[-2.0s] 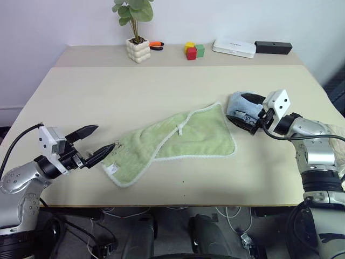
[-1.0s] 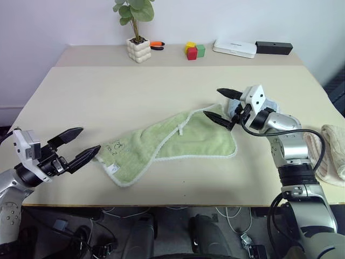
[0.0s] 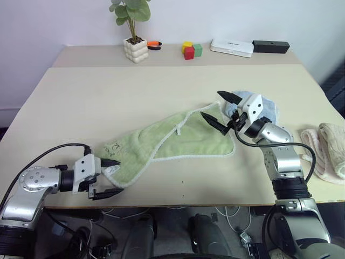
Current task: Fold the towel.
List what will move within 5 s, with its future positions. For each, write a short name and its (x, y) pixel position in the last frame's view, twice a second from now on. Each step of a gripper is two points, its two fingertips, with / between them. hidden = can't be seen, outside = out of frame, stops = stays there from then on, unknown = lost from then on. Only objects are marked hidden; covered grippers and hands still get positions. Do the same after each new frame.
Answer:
green towel: (170, 141) (170, 141) (170, 139) (170, 139) (169, 140) (169, 140) (168, 140) (162, 139) (157, 138) (152, 134) (134, 64)
left gripper: (120, 163)/(123, 189) (129, 174)/(129, 185) (124, 156)/(125, 160) (113, 156)/(115, 160) (103, 155)/(105, 159) (101, 163)/(103, 167) (100, 168)/(103, 172) (91, 151)/(94, 154) (82, 134)/(84, 137) (78, 111)/(80, 113) (57, 25)/(60, 29)
right gripper: (217, 92)/(201, 112) (222, 90)/(204, 110) (222, 90)/(204, 111) (214, 92)/(201, 114) (206, 94)/(198, 117) (206, 95)/(202, 117) (205, 95)/(207, 115) (208, 100)/(210, 114) (212, 104)/(214, 112) (211, 98)/(213, 101) (207, 30)/(208, 33)

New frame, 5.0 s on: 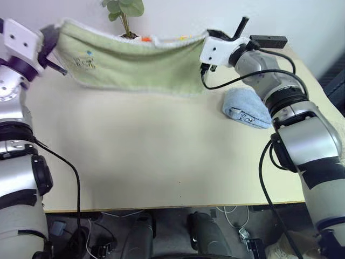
green towel: (134, 64) (143, 105) (161, 129) (162, 137) (161, 139) (160, 142) (161, 142) (163, 142) stops
left gripper: (57, 25)/(60, 29) (72, 107)/(74, 110) (81, 146)/(84, 149) (85, 144)/(87, 147) (85, 136)/(88, 139) (86, 128)/(88, 131) (93, 129)/(96, 132) (93, 126)/(102, 138) (79, 125)/(95, 141) (80, 114)/(96, 132) (102, 116)/(113, 136)
right gripper: (207, 30)/(208, 33) (204, 100)/(206, 104) (229, 137)/(231, 141) (229, 140)/(231, 144) (224, 134)/(225, 138) (218, 128)/(219, 132) (213, 124)/(214, 129) (212, 119)/(213, 132) (229, 112)/(228, 134) (244, 122)/(236, 135) (251, 144)/(239, 150)

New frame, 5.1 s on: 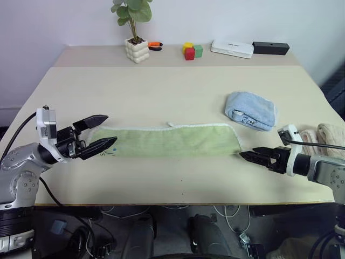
green towel: (164, 142) (167, 142) (170, 142) (174, 142) (167, 141) (160, 140) (159, 140) (158, 140) (155, 141) (151, 141) (151, 141)
right gripper: (252, 149)/(239, 153) (249, 148)/(239, 151) (245, 147)/(239, 149) (240, 146)/(239, 147) (218, 140)/(216, 142) (194, 135)/(191, 137) (188, 136)/(186, 137) (183, 137)/(181, 138) (179, 136)/(175, 141) (181, 128)/(169, 146) (183, 115)/(171, 139)

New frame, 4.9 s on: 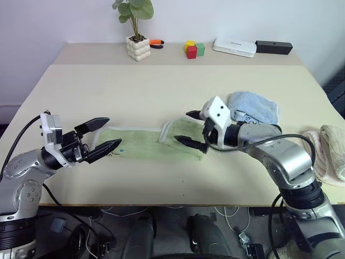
left gripper: (109, 119)/(122, 140) (111, 120)/(123, 141) (115, 128)/(125, 151) (114, 126)/(124, 148) (113, 125)/(123, 146) (113, 125)/(123, 146) (113, 125)/(123, 146) (113, 125)/(123, 146) (107, 125)/(120, 144) (94, 126)/(111, 138) (90, 136)/(93, 144)
right gripper: (186, 113)/(174, 137) (174, 123)/(164, 147) (178, 137)/(169, 148) (176, 140)/(174, 144) (176, 149)/(175, 153) (172, 141)/(163, 166) (179, 121)/(176, 125) (176, 137)/(174, 139) (177, 130)/(173, 138) (182, 110)/(175, 135) (181, 118)/(178, 149)

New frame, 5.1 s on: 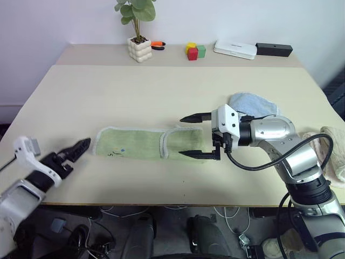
green towel: (150, 144) (154, 144) (156, 144) (156, 144) (154, 144) (149, 145) (160, 142) (171, 139) (178, 139) (180, 141) (181, 141)
left gripper: (90, 138)/(89, 145) (98, 141)/(99, 148) (104, 138)/(102, 156) (107, 137)/(107, 155) (103, 138)/(104, 154) (99, 144)/(99, 151) (131, 131)/(131, 135) (167, 125)/(168, 127) (189, 133)/(190, 135) (195, 139)/(201, 146) (190, 126)/(200, 139)
right gripper: (180, 120)/(178, 152) (178, 119)/(176, 150) (178, 116)/(175, 147) (178, 115)/(175, 146) (178, 115)/(175, 145) (178, 114)/(175, 145) (183, 110)/(178, 139) (201, 108)/(195, 135) (220, 110)/(214, 136) (226, 113)/(219, 139) (224, 106)/(215, 132)

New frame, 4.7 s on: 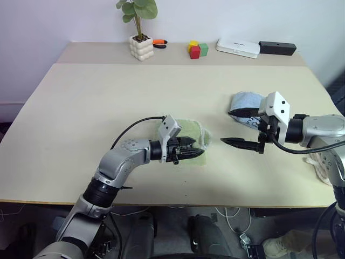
left gripper: (196, 140)/(204, 151) (186, 117)/(198, 132) (172, 110)/(178, 116) (166, 113)/(168, 115) (165, 128)/(167, 130) (155, 118)/(166, 121) (138, 116)/(151, 124) (128, 122)/(138, 136) (130, 127)/(139, 142) (132, 124)/(142, 138) (131, 125)/(140, 144)
right gripper: (227, 113)/(220, 139) (221, 102)/(212, 128) (196, 110)/(192, 121) (185, 124)/(183, 127) (191, 140)/(190, 142) (200, 125)/(187, 138) (198, 123)/(190, 148) (196, 121)/(188, 149) (207, 129)/(206, 146) (206, 143)/(210, 155) (201, 147)/(204, 161)

